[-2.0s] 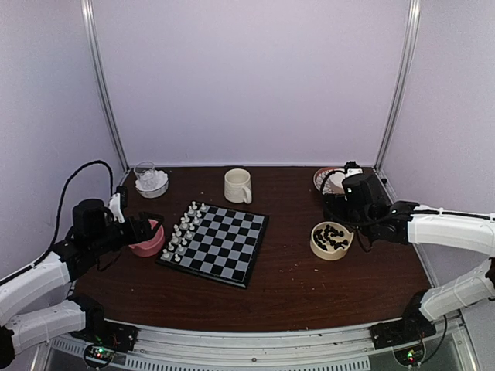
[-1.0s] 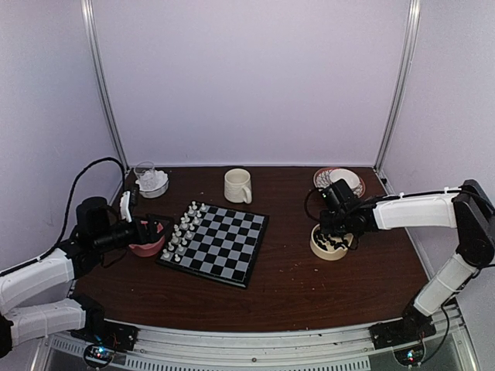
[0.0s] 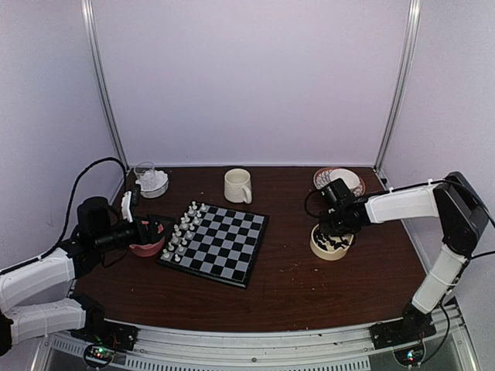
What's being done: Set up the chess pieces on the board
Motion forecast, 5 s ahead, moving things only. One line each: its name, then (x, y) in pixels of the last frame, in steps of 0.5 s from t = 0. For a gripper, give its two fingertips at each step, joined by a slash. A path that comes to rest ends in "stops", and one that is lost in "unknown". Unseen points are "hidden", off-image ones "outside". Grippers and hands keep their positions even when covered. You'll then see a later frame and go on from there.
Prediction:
black chess rook: (324, 233) hidden hidden hidden hidden hidden hidden (257, 215) stops
robot's left gripper: (160, 222)/(175, 221) (160, 222)/(175, 221) (160, 222)/(175, 221) (160, 221)/(175, 220) (160, 221)/(175, 220) (171, 227)/(185, 228) stops
robot's right gripper: (325, 225)/(332, 225) (326, 226)/(330, 226) (328, 221)/(330, 221) (316, 215)/(318, 215) (294, 207)/(297, 206) (271, 207)/(274, 207) (262, 209)/(265, 209) (257, 212)/(259, 212) stops

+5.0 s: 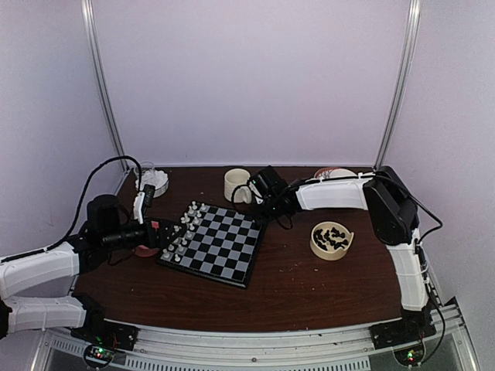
robot's right gripper: (258, 215)/(261, 214) (258, 215)/(261, 214) (257, 216)/(260, 215) (253, 220)/(264, 215) (260, 210)/(273, 206) (307, 214)/(316, 212) (323, 224)/(330, 223) (325, 227)/(332, 225) (326, 230)/(331, 229) (327, 233)/(328, 232) (324, 218)/(326, 217)

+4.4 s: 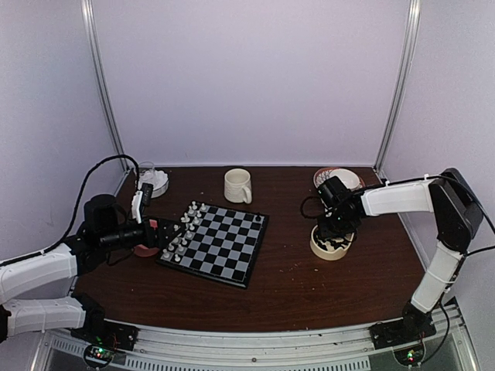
robot's right gripper: (326, 233)/(329, 232) (328, 222)/(330, 222) (285, 209)/(287, 209) (259, 209)/(260, 208) (249, 208)/(251, 208) (247, 211)/(248, 211) (248, 212)/(249, 211) (248, 214)/(250, 213) (249, 214)/(251, 212) (249, 214)/(252, 211) (248, 209)/(254, 206)

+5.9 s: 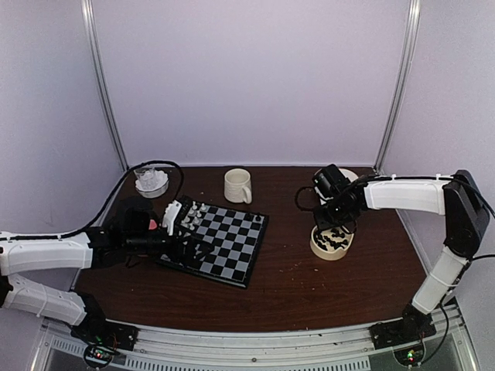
black chess piece: (330, 241) (330, 241) (330, 241) (329, 240) (332, 234) hidden hidden (237, 242) (230, 244) (230, 239) (228, 230)
robot's left gripper: (196, 235)/(214, 248) (194, 231)/(212, 245) (192, 229)/(211, 243) (192, 229)/(211, 243) (191, 228)/(210, 242) (191, 228)/(210, 242) (186, 225)/(207, 237) (183, 227)/(206, 237) (183, 228)/(205, 238) (183, 228)/(205, 240) (191, 225)/(210, 236)
robot's right gripper: (320, 223)/(325, 222) (323, 226)/(329, 224) (325, 238)/(331, 237) (326, 237)/(329, 236) (328, 226)/(330, 226) (316, 223)/(318, 222) (269, 227)/(271, 226) (234, 237)/(237, 235) (225, 243)/(232, 239) (236, 240)/(243, 234) (262, 216)/(271, 211)

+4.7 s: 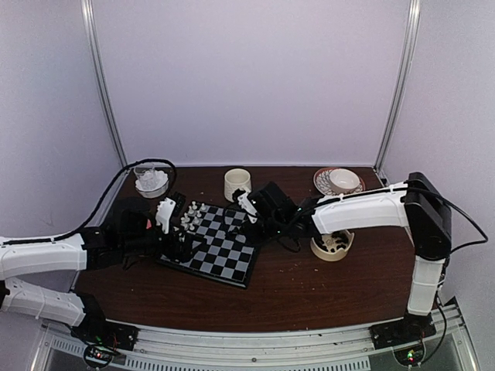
black chess piece: (230, 235) (225, 227) hidden hidden hidden hidden hidden hidden hidden (230, 236) (241, 248)
robot's left gripper: (184, 229)/(206, 242) (207, 215)/(223, 222) (215, 222)/(225, 227) (208, 222)/(219, 227) (205, 224)/(216, 229) (205, 224)/(216, 229) (209, 224)/(218, 228) (215, 225)/(218, 226) (218, 222)/(221, 223) (228, 235)/(231, 237) (242, 252)/(244, 253)
robot's right gripper: (242, 232)/(250, 226) (273, 211)/(282, 207) (277, 214)/(287, 210) (278, 212)/(287, 209) (278, 212)/(287, 209) (278, 212)/(287, 209) (278, 212)/(287, 209) (278, 213)/(287, 209) (273, 212)/(286, 203) (266, 248)/(273, 231) (260, 262)/(262, 246)

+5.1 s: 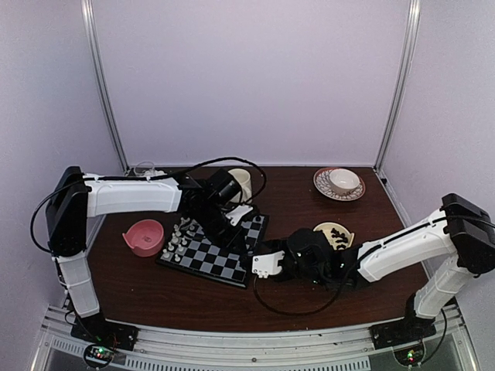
black chess piece: (243, 250) (246, 254) (248, 257) (249, 258) (250, 258) hidden hidden (234, 264) (235, 268) (237, 273) (237, 273)
robot's left gripper: (243, 253)/(245, 255) (247, 259)/(250, 260) (249, 261)/(251, 262) (250, 262)/(253, 263) (250, 261)/(253, 262) (232, 239)/(243, 244) (180, 217)/(194, 217) (172, 208)/(187, 208) (175, 212)/(190, 212) (179, 213)/(194, 214) (180, 212)/(195, 213)
robot's right gripper: (260, 259)/(261, 243) (257, 265)/(257, 252) (255, 263)/(255, 254) (256, 264)/(256, 254) (256, 260)/(256, 256) (253, 259)/(253, 256) (242, 249)/(243, 246) (228, 258)/(231, 253) (229, 260)/(230, 256) (230, 266)/(233, 258) (231, 265)/(235, 254)

